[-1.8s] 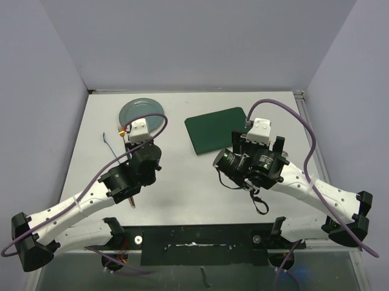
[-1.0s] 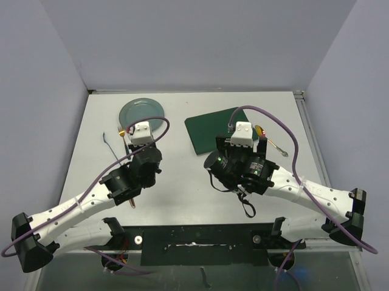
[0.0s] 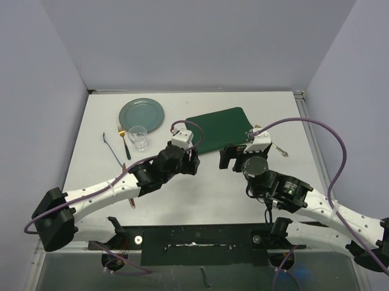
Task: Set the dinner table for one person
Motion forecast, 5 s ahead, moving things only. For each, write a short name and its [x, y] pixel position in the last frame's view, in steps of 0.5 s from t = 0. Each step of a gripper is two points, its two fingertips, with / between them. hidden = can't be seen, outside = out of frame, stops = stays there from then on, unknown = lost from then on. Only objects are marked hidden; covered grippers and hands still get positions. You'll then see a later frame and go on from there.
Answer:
robot's left gripper: [186, 156]/[198, 160] [189, 160]/[203, 164] [195, 150]/[209, 153] [190, 144]/[203, 144] [186, 142]/[195, 139] [192, 144]/[196, 140] [194, 144]/[194, 139] [199, 139]/[201, 135] [203, 142]/[204, 138] [205, 140]/[205, 139] [204, 139]/[204, 138]
robot's right gripper: [221, 149]/[247, 147] [224, 157]/[249, 156] [225, 160]/[250, 159] [225, 161]/[250, 161] [225, 163]/[249, 162] [221, 165]/[246, 163] [219, 164]/[244, 161] [222, 160]/[247, 159] [224, 161]/[249, 159] stops

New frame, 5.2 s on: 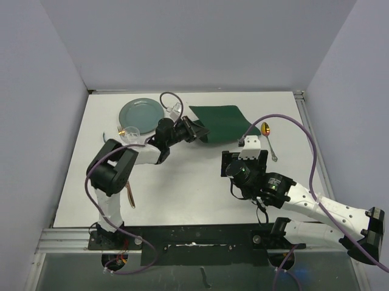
dark green placemat: [224, 124] [215, 124] [218, 136] [222, 149] [218, 160] [217, 168] [214, 172] [203, 165] [187, 145] [195, 125] [200, 103]
robot's left gripper: [208, 130]/[209, 130] [208, 130]/[209, 130] [221, 143]/[222, 143] [221, 169]/[222, 170] [207, 179]/[208, 180] [206, 190]/[206, 191] [205, 196]/[206, 197] [201, 171]/[202, 172] [184, 139]/[186, 139] [205, 115]/[207, 115] [215, 80]/[216, 80]
robot's right gripper: [226, 161]/[252, 161] [239, 163]/[256, 165] [245, 162]/[257, 164] [254, 155]/[275, 163] [259, 145]/[278, 155] [237, 140]/[255, 146] [226, 137]/[240, 143] [225, 134]/[239, 140] [228, 137]/[243, 142] [227, 141]/[241, 146] [233, 138]/[249, 143]

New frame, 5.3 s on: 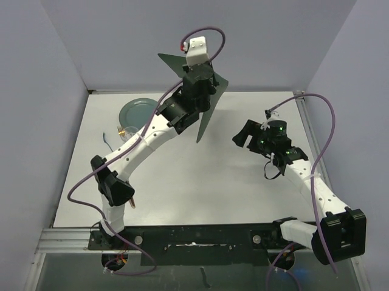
dark green placemat: [200, 90] [209, 104] [215, 111] [205, 104] [204, 91] [208, 111] [196, 124] [196, 138] [192, 138] [190, 144] [203, 155]
robot's left gripper: [206, 66]/[207, 66] [217, 79]/[218, 79] [219, 76]/[220, 76] [203, 92]/[205, 92] [214, 65]/[215, 65] [215, 84]/[216, 83] [205, 93]/[207, 93] [193, 98]/[194, 98] [197, 97]/[197, 97] [192, 105]/[192, 105] [205, 120]/[206, 120]
robot's right gripper: [234, 139]/[250, 144] [222, 141]/[233, 146] [224, 147]/[233, 151] [224, 149]/[236, 154] [215, 157]/[223, 161] [207, 153]/[217, 158] [224, 145]/[237, 150] [240, 138]/[255, 143] [236, 141]/[251, 146] [237, 141]/[252, 145] [238, 138]/[253, 143]

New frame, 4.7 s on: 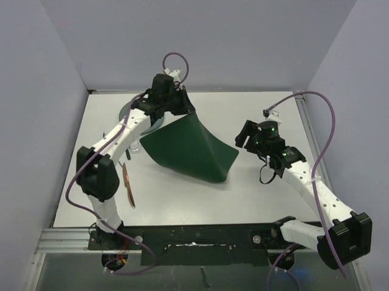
dark green placemat: [190, 150] [213, 160] [208, 163] [207, 163] [207, 164] [206, 164] [203, 166] [200, 170] [204, 169] stops
robot's left gripper: [194, 109]/[195, 109] [202, 124]/[203, 124] [190, 124]/[191, 125] [190, 135]/[195, 137] [207, 162]/[213, 164] [209, 173]/[214, 174] [198, 173]/[203, 174] [196, 174]/[201, 175] [194, 171]/[199, 171] [195, 172]/[200, 173] [193, 173]/[198, 174]
robot's right gripper: [237, 139]/[252, 143] [239, 138]/[254, 143] [237, 140]/[252, 144] [236, 146]/[250, 150] [240, 155]/[242, 155] [233, 156]/[234, 156] [223, 164]/[224, 164] [220, 157]/[231, 158] [236, 146]/[247, 153] [250, 146]/[263, 153] [247, 141]/[257, 147]

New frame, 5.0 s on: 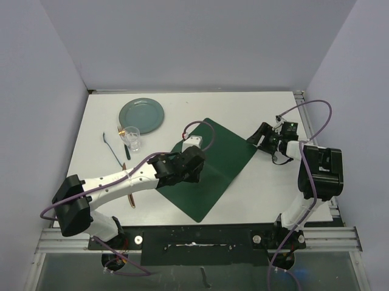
dark green placemat: [204, 169] [203, 170] [197, 173] [189, 174] [182, 176] [181, 177] [174, 178] [171, 178] [175, 179] [182, 178] [198, 170]
copper knife: [128, 186] [128, 186] [128, 186] [127, 186] [123, 187] [123, 188] [117, 190] [114, 191] stops
thin blue utensil: [112, 150] [112, 150] [112, 150] [111, 150] [108, 150] [107, 150] [104, 151] stops
robot's left gripper: [193, 174]/[198, 174] [191, 172]/[196, 172] [192, 172]/[197, 172] [192, 171]/[197, 172] [192, 171]/[197, 171] [194, 169]/[199, 170] [192, 163]/[197, 164] [190, 164]/[195, 164] [189, 165]/[194, 166] stops
robot's right gripper: [247, 142]/[258, 148] [247, 141]/[255, 146] [243, 150]/[252, 155] [233, 156]/[243, 159] [229, 158]/[238, 161] [227, 157]/[237, 162] [215, 153]/[219, 157] [215, 159]/[216, 160] [217, 162]/[218, 163] [231, 167]/[232, 168] [248, 176]/[249, 176]

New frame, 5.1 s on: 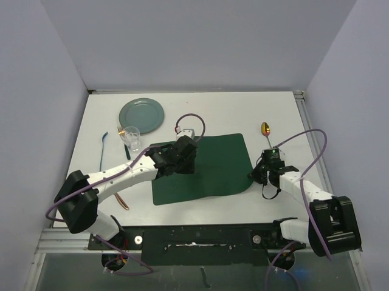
dark green placemat: [201, 169] [196, 168] [197, 168] [202, 166] [201, 155] [198, 144] [205, 141] [204, 141] [203, 145] [202, 150] [198, 151]
robot's right gripper: [249, 176]/[250, 177] [243, 178]/[244, 179] [243, 178]/[244, 179] [251, 183]/[252, 184] [244, 171]/[244, 172] [242, 162]/[243, 163] [249, 155]/[250, 156] [248, 153]/[249, 153] [249, 157]/[250, 158] [247, 162]/[249, 163] [243, 163]/[244, 164]

